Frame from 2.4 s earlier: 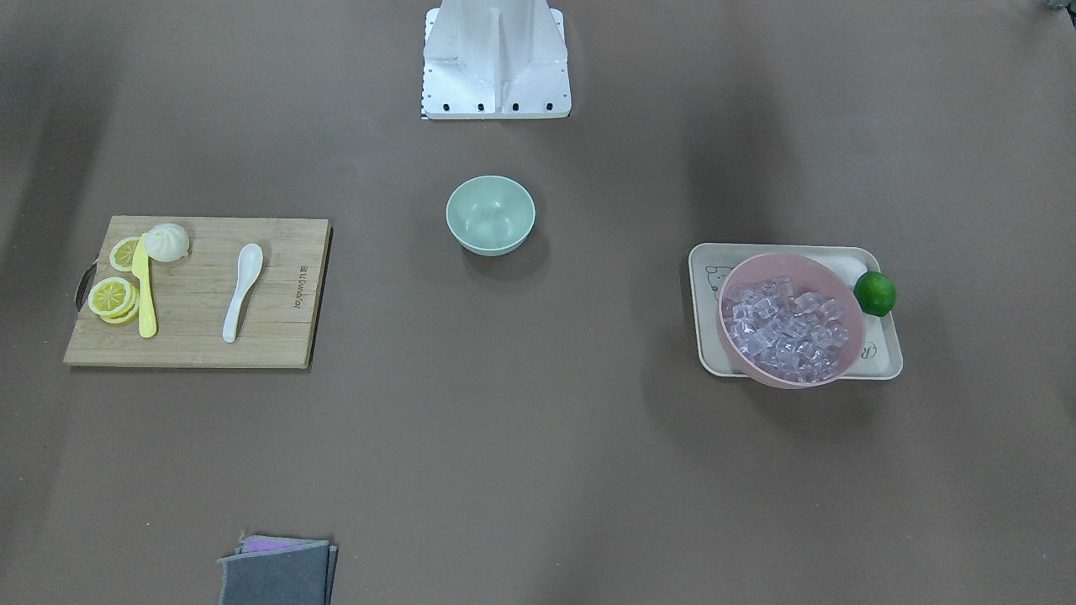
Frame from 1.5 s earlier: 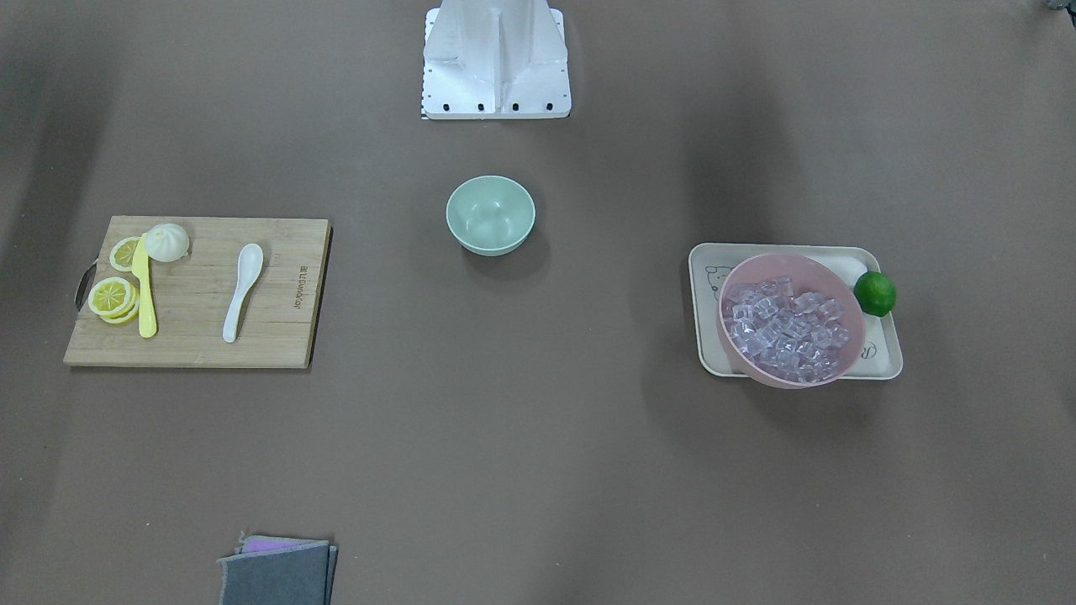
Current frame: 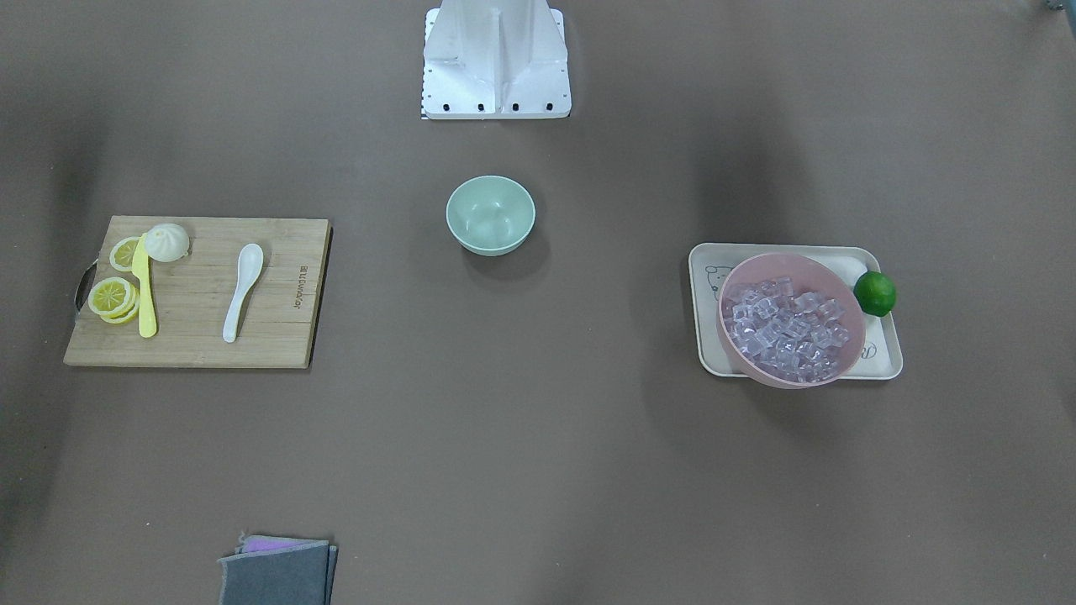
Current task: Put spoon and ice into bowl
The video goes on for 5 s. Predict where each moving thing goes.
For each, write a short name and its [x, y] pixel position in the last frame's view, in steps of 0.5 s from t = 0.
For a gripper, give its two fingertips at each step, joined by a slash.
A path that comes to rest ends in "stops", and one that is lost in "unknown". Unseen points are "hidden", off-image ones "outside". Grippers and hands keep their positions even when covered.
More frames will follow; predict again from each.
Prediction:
clear ice cube: [792, 296] [792, 296] [792, 296] [792, 296] [792, 296] [792, 296] [792, 295] [792, 294] [781, 291] [762, 286] [677, 256]
robot's left gripper: outside [1045, 264]/[967, 228] [919, 302]/[851, 267] [848, 308]/[800, 280] [830, 310]/[792, 285] [821, 314]/[787, 290] [820, 314]/[789, 291] [803, 307]/[784, 291] [794, 303]/[781, 292] [769, 296]/[754, 285] [672, 264]/[657, 254]
robot's right gripper: outside [66, 198]/outside [158, 220]/[85, 238] [184, 225]/[112, 241] [187, 226]/[115, 241] [187, 226]/[116, 242] [188, 227]/[116, 243] [188, 227]/[116, 243] [188, 228]/[116, 243] [189, 228]/[117, 244] [195, 237]/[124, 250]

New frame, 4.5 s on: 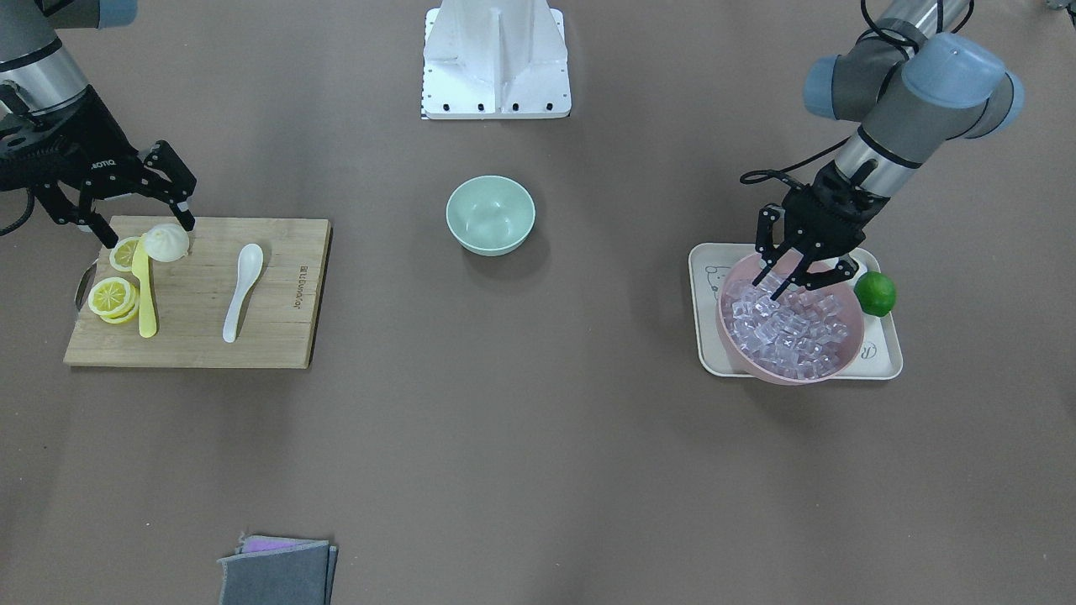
clear ice cube: [767, 287] [681, 257] [618, 236] [569, 219] [521, 203] [498, 199] [499, 208] [499, 216] stops
robot's left gripper: [771, 297]/[757, 286] [678, 266]/[663, 256] [543, 213]/[530, 204] [504, 192]/[491, 183] [497, 201]/[484, 193] [499, 203]/[481, 191] [543, 205]/[495, 170] [735, 246]/[685, 214] [959, 262]/[903, 236] [1005, 265]/[948, 242] [1007, 265]/[950, 242]
robot's right gripper: [189, 228]/[117, 244] [195, 236]/[124, 249] [199, 258]/[131, 264] [206, 273]/[139, 276] [207, 278]/[139, 281] [209, 281]/[141, 285] [216, 301]/[150, 301] [221, 307]/[158, 303] [240, 306]/[185, 301] [248, 307]/[206, 303] [245, 310]/[217, 307]

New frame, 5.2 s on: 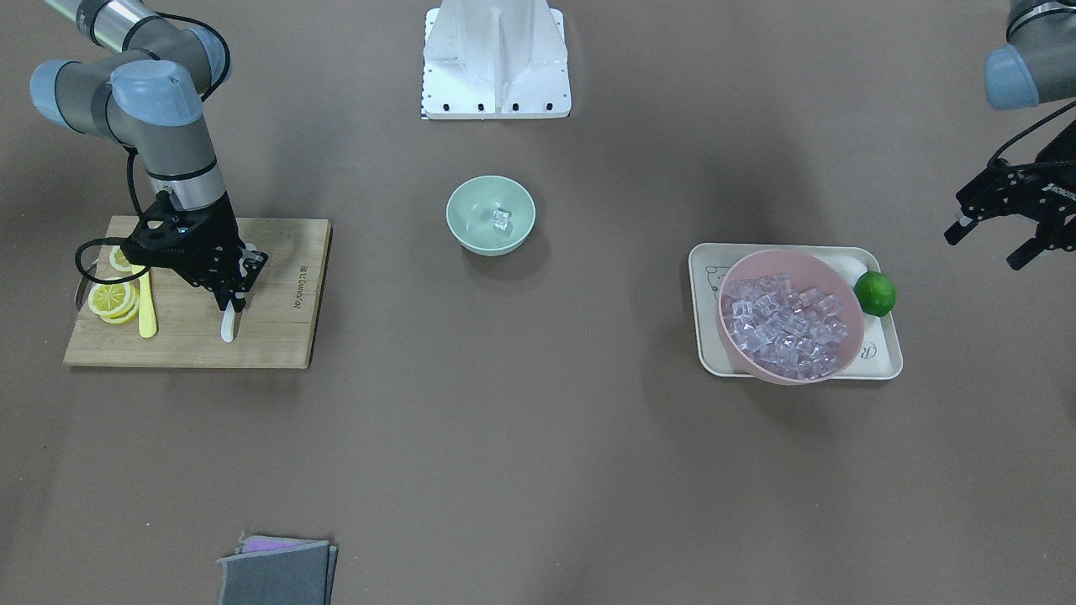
white spoon: [239, 289] [268, 276] [298, 263] [327, 250] [374, 241] [422, 232] [470, 223] stops
robot's left gripper: [1008, 265]/[950, 242] [1008, 265]/[950, 242] [1008, 265]/[950, 242] [1032, 266]/[974, 247] outside/[1058, 241] outside/[1072, 239] outside/[1072, 238] outside/[1072, 237] outside outside outside
robot's right gripper: [242, 309]/[225, 308] [243, 307]/[233, 307] [260, 297]/[249, 296] [322, 272]/[312, 269] [398, 233]/[390, 228] [448, 235]/[440, 230] [460, 239]/[446, 232] [474, 238]/[428, 217] [430, 247]/[367, 226] [339, 266]/[263, 254] [127, 277]/[39, 287]

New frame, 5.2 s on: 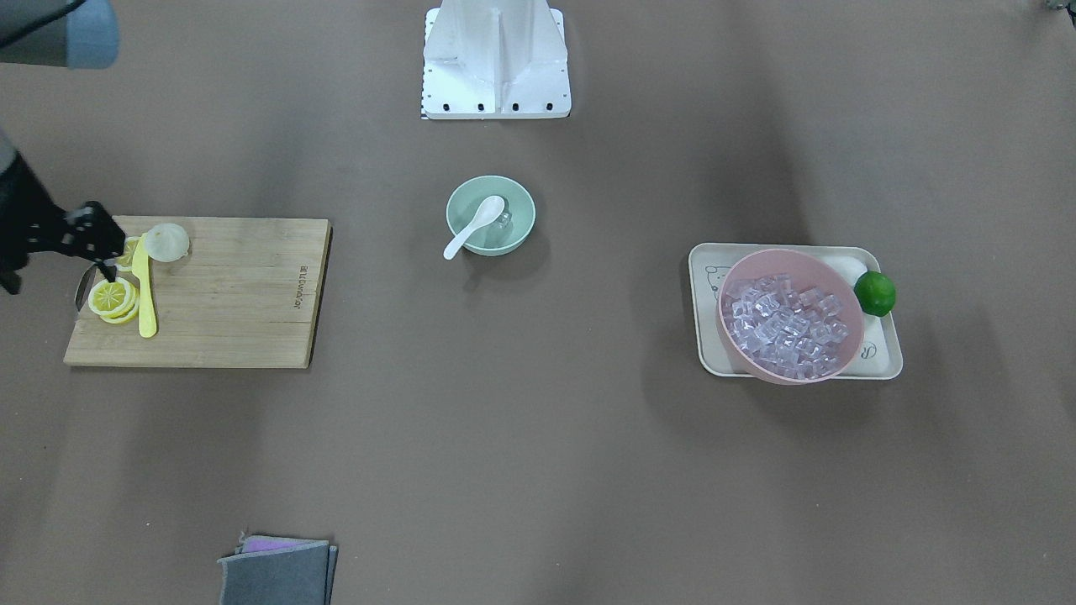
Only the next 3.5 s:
robot's right gripper: [48, 267]/outside outside outside outside stops

